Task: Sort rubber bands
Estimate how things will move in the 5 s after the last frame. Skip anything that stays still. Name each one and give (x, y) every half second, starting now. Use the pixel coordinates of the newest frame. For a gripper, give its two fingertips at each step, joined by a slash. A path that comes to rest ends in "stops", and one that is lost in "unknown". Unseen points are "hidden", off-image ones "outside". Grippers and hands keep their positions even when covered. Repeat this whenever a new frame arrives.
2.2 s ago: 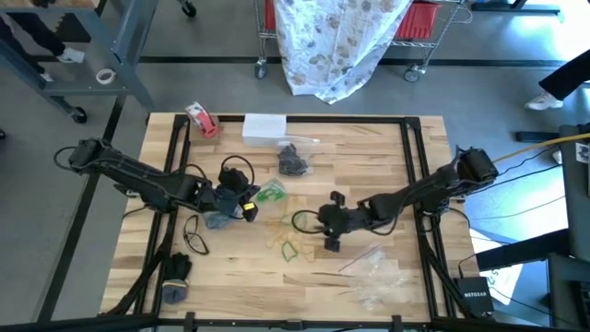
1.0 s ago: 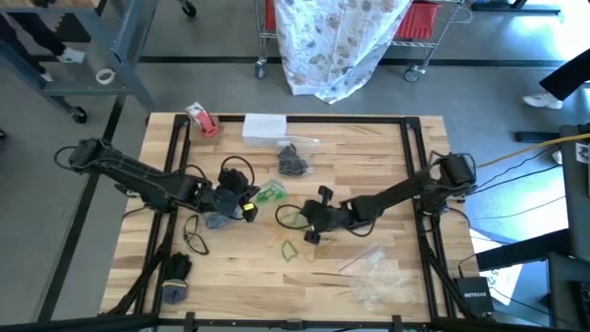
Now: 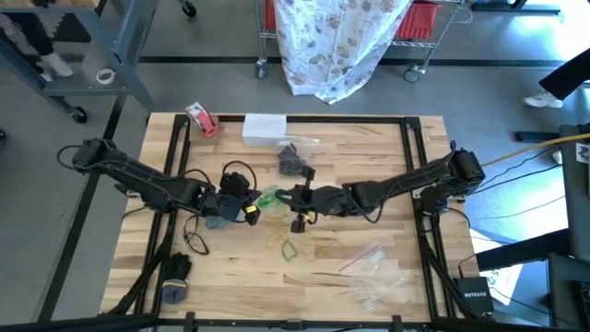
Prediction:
green rubber band: (293, 219) (296, 219) (298, 219) (296, 217) (286, 212) (277, 207) (272, 204) (272, 202) (272, 197) (268, 195) (265, 194)
robot's right gripper: (276, 196)/(277, 194) (290, 213)/(291, 202) (303, 223)/(304, 213) (297, 222)/(298, 214) (300, 219)/(300, 218) (291, 213)/(291, 213) (281, 201)/(282, 198) (280, 206)/(282, 193) (294, 243)/(293, 231) (289, 247)/(289, 237) (288, 238)/(288, 238)

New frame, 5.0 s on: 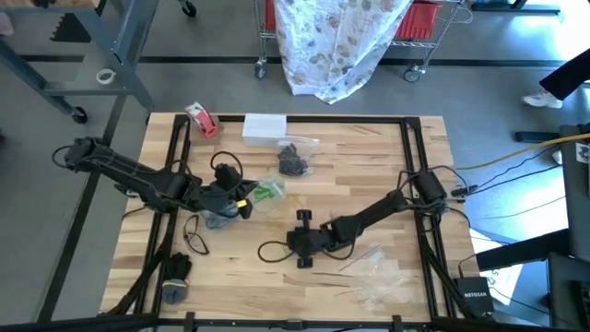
clear zip bag of green rubber bands: (267, 192) (266, 194) (262, 196) (263, 196) (264, 196) (263, 196) (263, 196) (263, 196) (262, 194) (258, 185) (253, 175)
green rubber band: (263, 193) (263, 194) (259, 196) (260, 196) (261, 197) (260, 197) (260, 197) (260, 197) (259, 195) (254, 186) (250, 176)
green rubber band: (265, 194) (265, 195) (261, 197) (262, 197) (263, 198) (262, 198) (262, 198) (262, 198) (261, 196) (256, 186) (252, 177)
green rubber band: hidden hidden hidden (292, 244) (291, 244) hidden hidden hidden (271, 208) (262, 204) (253, 201)
robot's right gripper: (288, 238)/(288, 238) (282, 227)/(282, 226) (278, 231)/(278, 231) (293, 237)/(293, 236) (290, 237)/(290, 231) (291, 239)/(288, 232) (288, 240)/(287, 237) (291, 229)/(291, 229) (266, 203)/(266, 203) (265, 202)/(266, 199) (273, 206)/(275, 195)

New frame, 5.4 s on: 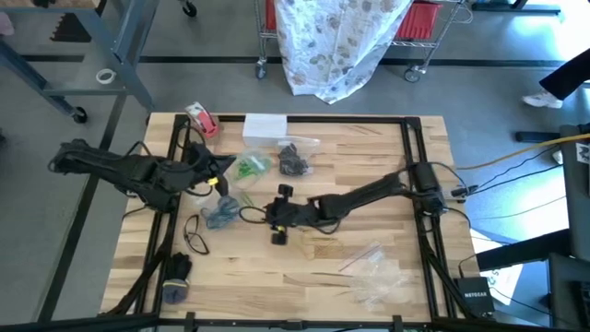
clear zip bag of green rubber bands: (250, 167) (247, 167) (245, 167) (247, 169) (249, 177) (254, 190) (259, 196) (263, 199) (267, 203) (272, 211) (274, 219)
green rubber band: (246, 168) (244, 168) (241, 169) (242, 171) (245, 179) (251, 191) (256, 197) (260, 202) (265, 207) (269, 214) (271, 220)
green rubber band: (248, 169) (245, 169) (243, 170) (244, 172) (247, 180) (253, 192) (258, 198) (262, 203) (266, 208) (271, 215) (273, 221)
green rubber band: (246, 198) (246, 198) (246, 198) hidden hidden hidden hidden hidden (268, 211) (273, 216) (276, 221)
robot's left gripper: (236, 157)/(236, 157) (237, 156)/(237, 156) (240, 159)/(240, 159) (239, 159)/(239, 159) (239, 167)/(239, 167) (247, 182)/(247, 182) (249, 185)/(249, 185) (262, 195)/(262, 195) (265, 200)/(265, 200) (265, 202)/(265, 202) (267, 207)/(267, 207)
robot's right gripper: (262, 217)/(264, 207) (252, 204)/(255, 196) (246, 212)/(247, 203) (248, 209)/(248, 209) (257, 219)/(257, 219) (273, 225)/(273, 225) (296, 216)/(296, 216) (279, 225)/(279, 225) (272, 217)/(272, 217) (286, 225)/(288, 212) (297, 237)/(299, 224)

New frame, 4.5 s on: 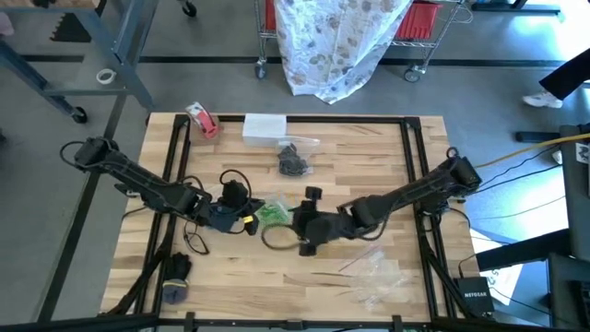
clear zip bag of green rubber bands: (272, 211) (274, 219) (274, 219) (275, 219) (275, 219) (276, 221) (278, 226) (279, 231) (281, 234) stops
green rubber band: (269, 214) (271, 220) (272, 221) (273, 221) (273, 221) (275, 223) (276, 229) (278, 234) (281, 236) stops
green rubber band: (271, 215) (273, 221) (274, 222) (275, 222) (275, 222) (276, 224) (278, 230) (280, 235) (283, 237) stops
green rubber band: (273, 216) (276, 221) (276, 222) (276, 222) (276, 222) (277, 224) (279, 229) (281, 234) (283, 236) stops
robot's left gripper: (265, 202)/(265, 202) (267, 207)/(267, 207) (268, 208)/(268, 208) (270, 209)/(270, 209) (270, 209)/(270, 209) (264, 221)/(264, 221) (261, 229)/(261, 234) (272, 225)/(272, 237) (287, 221)/(288, 236) (287, 222)/(289, 234) (287, 226)/(287, 226)
robot's right gripper: (286, 225)/(288, 212) (297, 237)/(299, 224) (291, 234)/(293, 221) (288, 234)/(290, 221) (286, 227)/(287, 220) (294, 227)/(294, 227) stops

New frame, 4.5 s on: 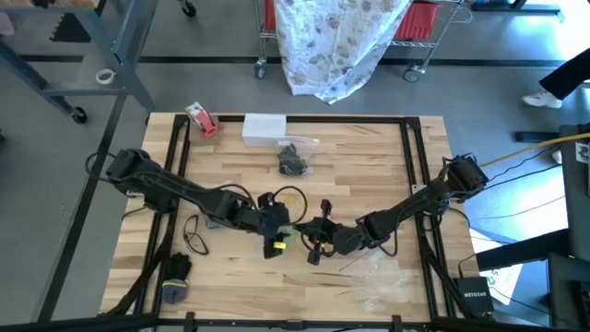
robot's left gripper: (287, 222)/(289, 234) (287, 226)/(287, 226) (286, 229)/(286, 229) (292, 230)/(292, 230) (293, 229)/(293, 229) (287, 228)/(287, 228) (286, 228)/(286, 228) (286, 231)/(286, 231) (289, 230)/(289, 230) (281, 227)/(281, 232) (279, 227)/(279, 227)
robot's right gripper: (293, 226)/(293, 226) (292, 228)/(292, 228) (301, 234)/(302, 228) (294, 231)/(296, 222) (295, 224)/(295, 224) (298, 215)/(298, 215) (298, 227)/(298, 226) (291, 234)/(293, 224) (289, 227)/(289, 226) stops

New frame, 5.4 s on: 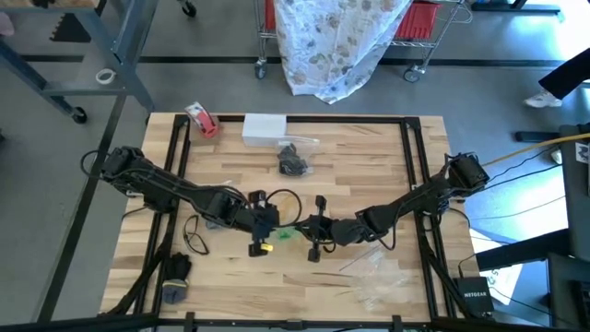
clear zip bag of green rubber bands: (284, 231) (284, 231) (284, 231) (284, 231) (286, 230) (289, 230) (296, 225) (321, 207) (341, 195) (337, 207) (334, 219)
green rubber band: (283, 234) (283, 234) (283, 234) (283, 234) (285, 233) (287, 231) (293, 226) (317, 209) (335, 196) (330, 206) (325, 218)
green rubber band: (285, 234) (285, 234) (285, 234) (285, 234) (287, 233) (289, 232) (295, 227) (319, 210) (336, 197) (331, 207) (325, 219)
green rubber band: (286, 234) (286, 234) (286, 234) (286, 234) (287, 233) (289, 231) (295, 226) (319, 209) (336, 196) (331, 205) (326, 215)
robot's left gripper: (274, 224)/(274, 229) (271, 225)/(271, 225) (264, 224)/(264, 229) (263, 227)/(263, 227) (257, 224)/(257, 229) (257, 226)/(257, 226) (245, 212)/(246, 217) (258, 197)/(259, 202) (260, 183)/(261, 187) (267, 188)/(268, 192) (266, 188)/(267, 193)
robot's right gripper: (289, 225)/(289, 225) (289, 225)/(289, 225) (290, 226)/(290, 226) (290, 226)/(290, 226) (290, 226)/(290, 226) (290, 226)/(290, 226) (302, 211)/(302, 211) (349, 174)/(349, 174) (353, 184)/(360, 177) (343, 228)/(346, 215) (369, 272)/(366, 259)

